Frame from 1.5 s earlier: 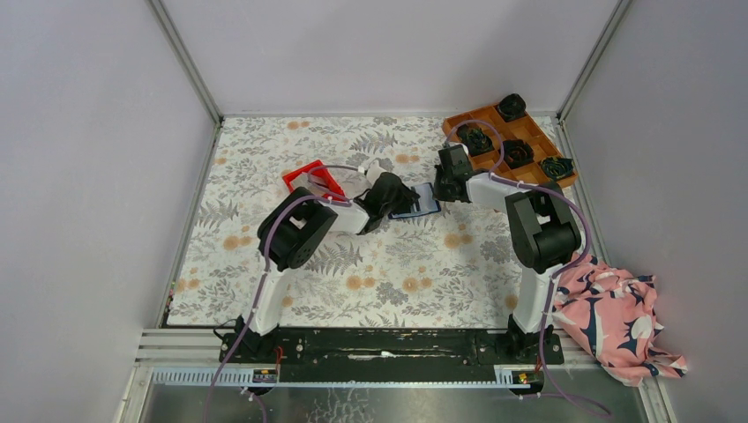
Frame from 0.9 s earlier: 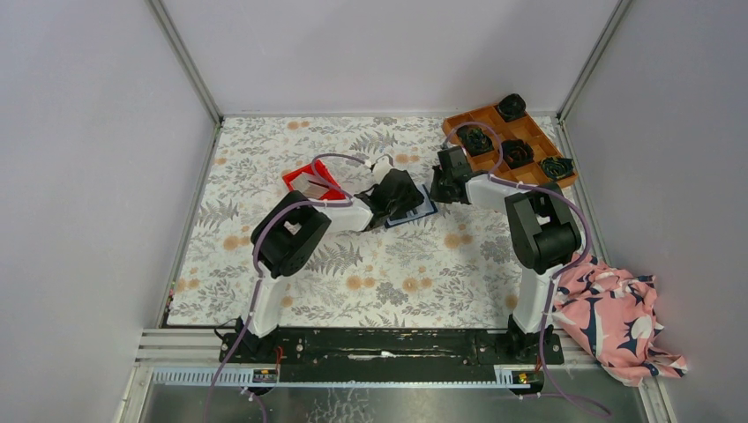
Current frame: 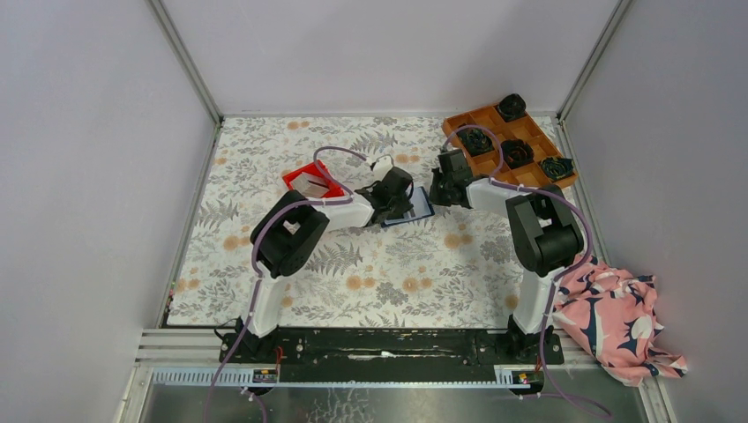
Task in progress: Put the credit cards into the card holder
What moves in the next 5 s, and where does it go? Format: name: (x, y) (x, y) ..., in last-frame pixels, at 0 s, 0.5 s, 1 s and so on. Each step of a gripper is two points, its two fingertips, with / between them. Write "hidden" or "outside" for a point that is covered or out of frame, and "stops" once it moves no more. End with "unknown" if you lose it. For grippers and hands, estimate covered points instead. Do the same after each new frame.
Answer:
robot's left gripper: (404, 204)/(407, 204) (398, 199)/(406, 196) (354, 190)/(370, 181) (300, 208)/(316, 191) (281, 223)/(293, 203) (280, 223)/(289, 204) (277, 220)/(284, 201) (286, 209)/(291, 191) (296, 202)/(301, 187) (302, 209)/(309, 194) (302, 209)/(309, 194)
robot's right gripper: (430, 201)/(430, 201) (431, 208)/(435, 208) (414, 188)/(425, 187) (347, 168)/(357, 163) (312, 173)/(321, 167) (306, 182)/(315, 175) (302, 182)/(313, 174) (304, 180)/(311, 175) (316, 180)/(321, 177) (321, 183)/(325, 180) (321, 188)/(329, 181)

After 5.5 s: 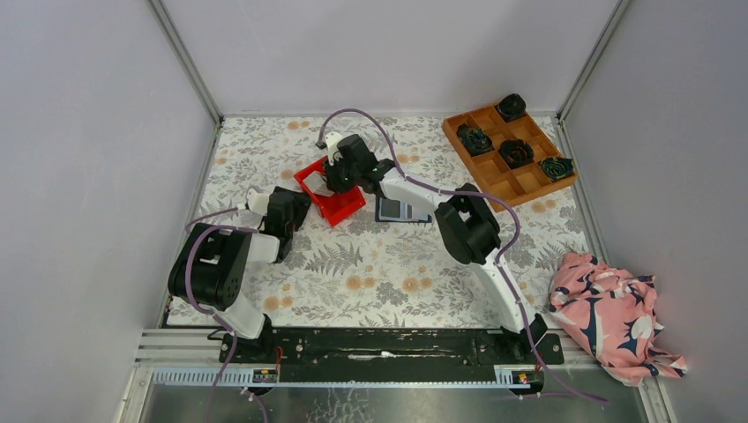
robot's right gripper: (329, 187)/(332, 184) (334, 190)/(340, 185) (335, 192)/(340, 188) (338, 190)/(339, 189) (334, 189)/(343, 181) (317, 176)/(327, 168) (325, 183)/(335, 176) stops

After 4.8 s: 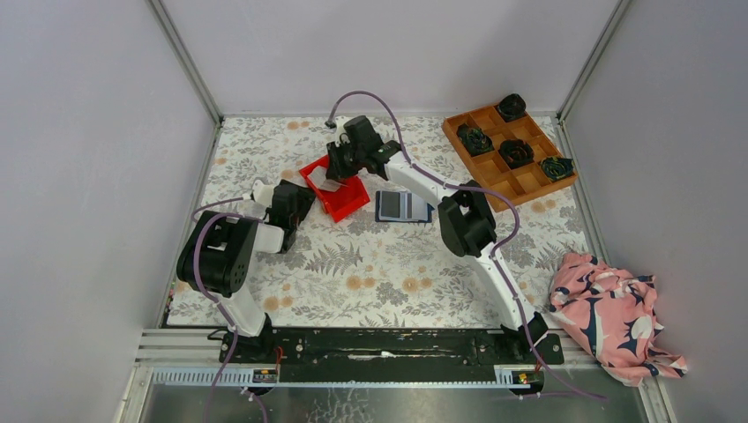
red plastic bin: (334, 188) (334, 188) (335, 187) (339, 183) (352, 175) (369, 164) (385, 153) (416, 148) (421, 145) stops
silver-white credit card: (325, 179) (325, 179) (326, 179) (331, 175) (351, 161) (382, 151) (406, 145) (417, 144) (425, 145) (422, 183) (417, 210)
robot's left gripper: (304, 203)/(312, 189) (304, 203)/(313, 189) (304, 203)/(313, 188) (305, 196)/(314, 182) (317, 186)/(326, 172) (334, 172)/(345, 160) (350, 153)/(362, 144) (381, 148)/(392, 143) (376, 164)/(388, 158) (381, 171)/(389, 168) (403, 196)/(405, 199)
robot's right gripper: (327, 176)/(330, 175) (326, 177)/(328, 176) (328, 174)/(330, 174) (343, 171)/(343, 171) (359, 155)/(359, 155) (388, 142)/(388, 142) (413, 138)/(413, 138) (423, 137)/(423, 137) (430, 138)/(430, 138) (429, 168)/(429, 168) (424, 211)/(424, 211)

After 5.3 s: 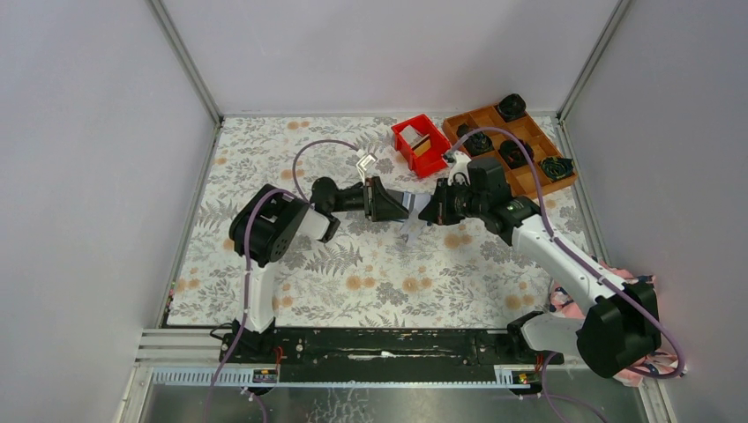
silver-white credit card: (414, 217) (410, 219) (410, 219) (405, 218) (387, 207) (370, 201) stops
robot's left gripper: (408, 208)/(408, 211) (410, 215)/(410, 217) (410, 219)/(410, 220) (409, 217)/(409, 217) (382, 192)/(382, 192) (374, 190)/(374, 190) stops
robot's right gripper: (421, 215)/(421, 215) (416, 214)/(416, 214) (418, 209)/(418, 209) (418, 209)/(420, 209) (416, 191)/(424, 192) (420, 195)/(420, 195) (420, 200)/(420, 200) stops

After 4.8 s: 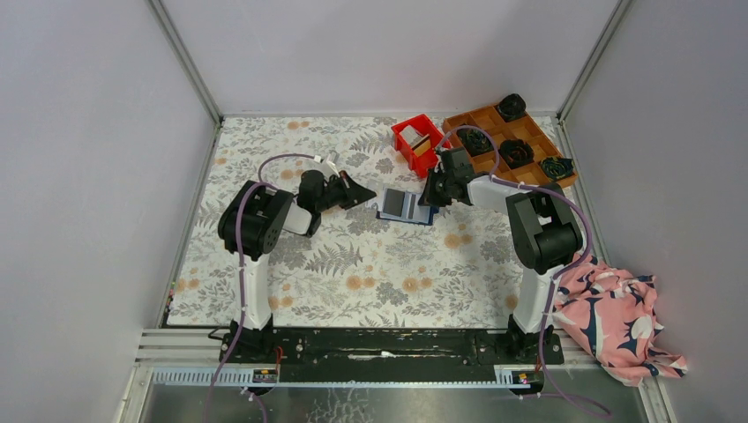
silver-white credit card: (373, 200) (372, 200) (372, 200) (374, 201) (375, 201) (377, 202) (383, 202) (389, 203) (394, 204) (401, 205) (406, 207)
robot's left gripper: (375, 191)/(375, 191) (374, 192)/(374, 192) (373, 192)/(373, 192) (374, 195)/(374, 195) (375, 195)/(375, 195) (376, 195)/(376, 195) (381, 195)/(381, 195) (390, 197)/(390, 197) (397, 199)/(397, 199) (408, 205)/(408, 205) (411, 202)/(411, 202)
robot's right gripper: (420, 203)/(420, 203) (420, 203)/(420, 203) (420, 203)/(420, 203) (420, 203)/(420, 203) (420, 203)/(420, 203) (420, 203)/(420, 203) (420, 203)/(420, 203) (420, 203)/(420, 203) (420, 203)/(420, 203) (427, 203)/(427, 203) (436, 201)/(436, 201)

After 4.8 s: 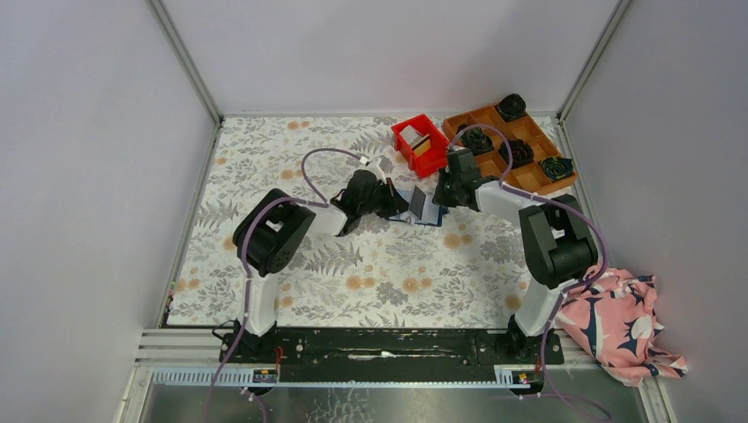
robot's left gripper: (411, 206)/(411, 206) (418, 198)/(418, 198) (420, 199)/(420, 199) (401, 189)/(401, 189) (407, 194)/(407, 194) (408, 197)/(408, 197) (408, 198)/(408, 198) (410, 200)/(410, 200) stops

